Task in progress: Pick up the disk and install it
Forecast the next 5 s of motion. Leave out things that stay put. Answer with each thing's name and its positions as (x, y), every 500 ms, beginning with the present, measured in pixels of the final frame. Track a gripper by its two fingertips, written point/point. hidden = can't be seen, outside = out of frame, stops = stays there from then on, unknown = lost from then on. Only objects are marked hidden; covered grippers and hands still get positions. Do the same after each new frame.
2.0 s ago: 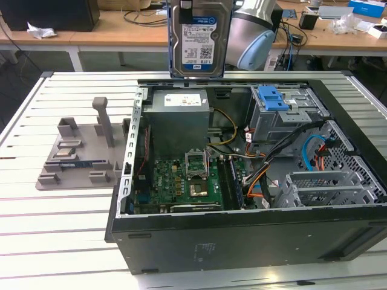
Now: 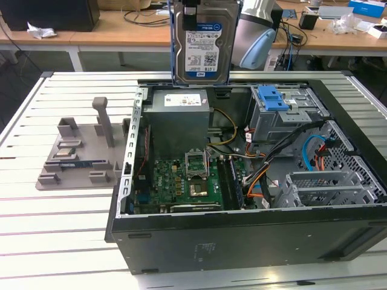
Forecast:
hard disk in blue caddy: (204, 43) (205, 46) (206, 48) (207, 50) (207, 51) (208, 53) (209, 55) (210, 56) (210, 58) (211, 60) (212, 63)
gripper: (192, 25)/(193, 32) (192, 27)/(193, 34) (193, 30)/(194, 36) (194, 31)/(195, 38) (195, 33)/(196, 40) (195, 34)/(196, 41) (196, 36)/(197, 43) (197, 38)/(198, 45) (197, 39)/(198, 47) (198, 40)/(199, 48) (199, 43)/(200, 51)

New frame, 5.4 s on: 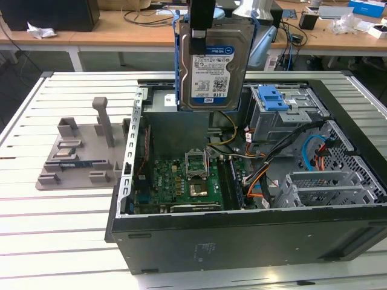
hard disk in blue caddy: (213, 65) (214, 68) (215, 70) (215, 72) (216, 75) (217, 78) (218, 80) (219, 82) (219, 84) (220, 86) (221, 89)
gripper: (200, 47)/(201, 56) (201, 51)/(202, 59) (201, 53)/(203, 62) (202, 55)/(203, 64) (202, 57)/(204, 67) (203, 59)/(205, 69) (204, 61)/(205, 71) (204, 64)/(206, 74) (205, 65)/(207, 76) (205, 67)/(207, 77) (206, 68)/(208, 79)

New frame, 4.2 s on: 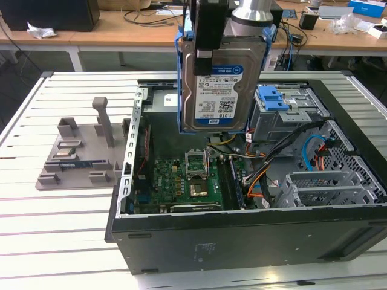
hard disk in blue caddy: (220, 85) (220, 87) (221, 90) (222, 92) (223, 93) (223, 96) (224, 98) (225, 100) (225, 102) (226, 104) (227, 107)
gripper: (205, 66)/(207, 76) (206, 67)/(208, 78) (206, 70)/(208, 81) (207, 72)/(209, 84) (208, 74)/(210, 86) (208, 76)/(210, 88) (209, 78)/(211, 90) (209, 80)/(211, 92) (210, 82)/(212, 94) (210, 85)/(213, 98) (211, 88)/(214, 101)

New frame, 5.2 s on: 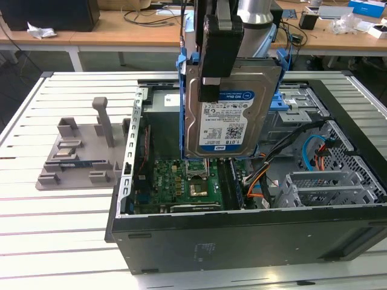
hard disk in blue caddy: (227, 108) (228, 110) (229, 114) (237, 115) (246, 115) (255, 115) (263, 115) (272, 115) (281, 115) (290, 115) (300, 115)
gripper: (211, 89)/(214, 102) (212, 91)/(214, 105) (213, 94)/(215, 108) (218, 96)/(221, 110) (229, 95)/(233, 110) (238, 95)/(242, 109) (245, 95)/(250, 109) (252, 95)/(257, 109) (262, 95)/(268, 109) (273, 95)/(280, 108) (283, 95)/(290, 108)

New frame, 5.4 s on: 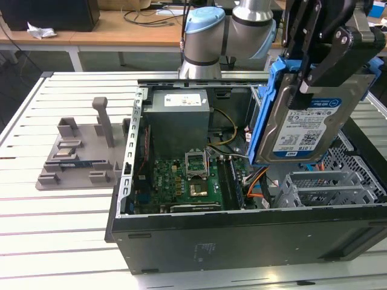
hard disk in blue caddy: (309, 115) (322, 115) (335, 116) (346, 117) (352, 119) (356, 123) (359, 127) (360, 128) (360, 129) (360, 129) (359, 133)
gripper: (291, 95)/(299, 108) (302, 95)/(310, 109) (316, 96)/(325, 109) (331, 97)/(341, 111) (337, 100)/(347, 113) (342, 103)/(353, 116) (345, 107)/(356, 121) (346, 109)/(357, 123) (346, 109)/(357, 123) (346, 109)/(358, 123) (346, 113)/(357, 127)

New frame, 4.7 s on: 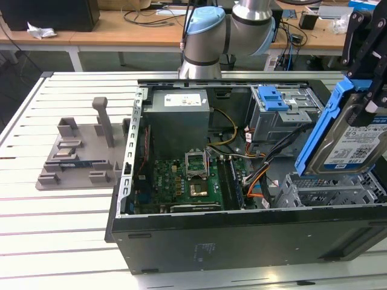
hard disk in blue caddy: (361, 129) (358, 135) (355, 139) (353, 142) (351, 145) (349, 148) (347, 151) (345, 155) (342, 159) (329, 174) (314, 193)
gripper: (347, 110)/(358, 124) (344, 116)/(355, 131) (341, 120)/(351, 134) (338, 123)/(347, 137) (336, 126)/(346, 140) (333, 130)/(342, 144) (332, 132)/(341, 146) (329, 137)/(338, 150) (326, 142)/(334, 155) (324, 144)/(332, 158) (323, 141)/(335, 161)

